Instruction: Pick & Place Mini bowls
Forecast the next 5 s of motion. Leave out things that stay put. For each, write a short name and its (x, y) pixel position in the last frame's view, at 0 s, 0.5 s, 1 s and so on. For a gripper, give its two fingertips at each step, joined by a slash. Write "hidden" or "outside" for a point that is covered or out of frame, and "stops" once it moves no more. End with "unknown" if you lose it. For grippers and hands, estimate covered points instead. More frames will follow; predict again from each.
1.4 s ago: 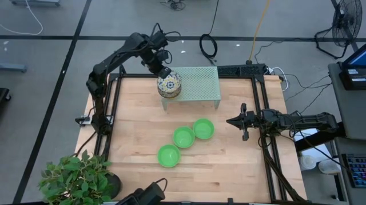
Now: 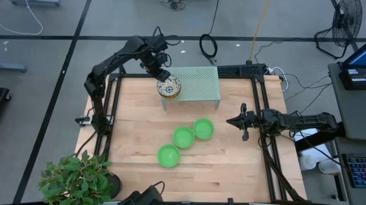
robot's left gripper: (158, 79)/(162, 82) (156, 69)/(160, 73) (144, 71)/(148, 76) (143, 78)/(145, 84) (139, 81)/(143, 88) (149, 90)/(151, 97) (151, 100)/(152, 108) (150, 102)/(151, 110) (152, 105)/(153, 113) (153, 108)/(154, 115) (157, 110)/(157, 119)

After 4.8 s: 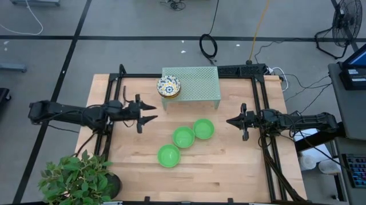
robot's left gripper: (157, 108)/(158, 116) (153, 107)/(153, 115) (146, 106)/(146, 114) (143, 105)/(144, 112) (143, 109)/(144, 116) (142, 123)/(140, 131) (144, 116)/(143, 124) stops

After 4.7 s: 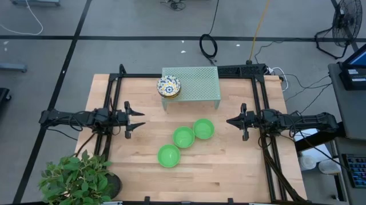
robot's right gripper: (226, 121)/(226, 121) (226, 121)/(226, 121) (230, 119)/(230, 119) (228, 128)/(228, 128) (223, 119)/(223, 119) (210, 119)/(212, 113) (209, 125)/(214, 120) (210, 130)/(214, 125) (209, 124)/(214, 120) (207, 125)/(212, 121) (209, 126)/(214, 123)

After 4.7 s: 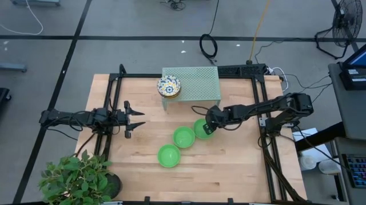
green mini bowl: (204, 129) (204, 129) (206, 129) (211, 129) (212, 129) (214, 129) stops
robot's right gripper: (208, 126)/(213, 123) (209, 126)/(214, 123) (212, 127)/(218, 123) (219, 127)/(225, 124) (219, 127)/(225, 123) (220, 128)/(222, 122) (221, 128)/(224, 122) (219, 127)/(222, 121) (222, 126)/(225, 120) stops

